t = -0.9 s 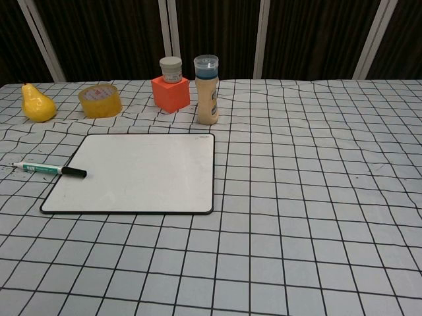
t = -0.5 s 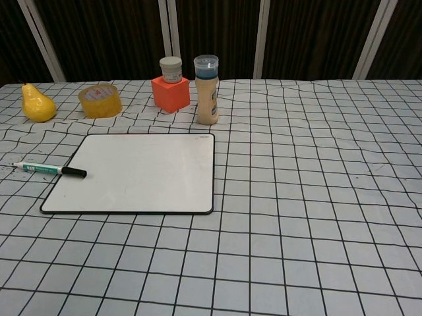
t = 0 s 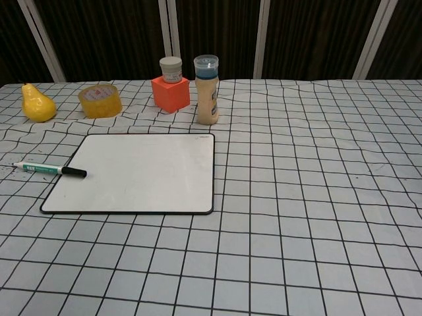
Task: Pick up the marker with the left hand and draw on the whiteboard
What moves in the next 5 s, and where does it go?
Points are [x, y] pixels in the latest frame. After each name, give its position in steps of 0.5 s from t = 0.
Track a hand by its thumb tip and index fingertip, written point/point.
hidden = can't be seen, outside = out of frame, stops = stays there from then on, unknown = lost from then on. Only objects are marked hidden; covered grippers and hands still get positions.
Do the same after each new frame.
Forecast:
green and white marker with black cap: [50, 169] [50, 169] [50, 169] [50, 169] [50, 169] [51, 168] [76, 126] [118, 134] [148, 141] [157, 144] [161, 146]
left robot hand: outside outside [0, 150]/[7, 126] [27, 169]/[37, 150] [53, 176]/[59, 162] [54, 174]/[56, 163] [81, 134]/[82, 120] [120, 141]/[119, 128] [148, 149]/[147, 136] [156, 152]/[155, 139] [160, 154]/[160, 141]

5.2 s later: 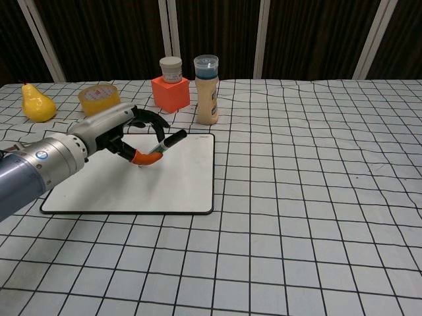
green and white marker with black cap: [163, 147] [137, 136] [121, 117] [146, 118] [160, 127] [167, 134] [173, 140] [171, 144] [152, 161] [113, 141] [70, 122]
left robot hand: [162, 155]/[162, 142] [139, 142]/[138, 130] [122, 123]/[121, 110] [147, 125]/[144, 112] [160, 134]/[158, 121] [167, 141]/[166, 128] [174, 146]/[172, 134] [172, 151]/[170, 138] [153, 168]/[152, 155] [113, 150]/[112, 135] [70, 131]/[71, 117]

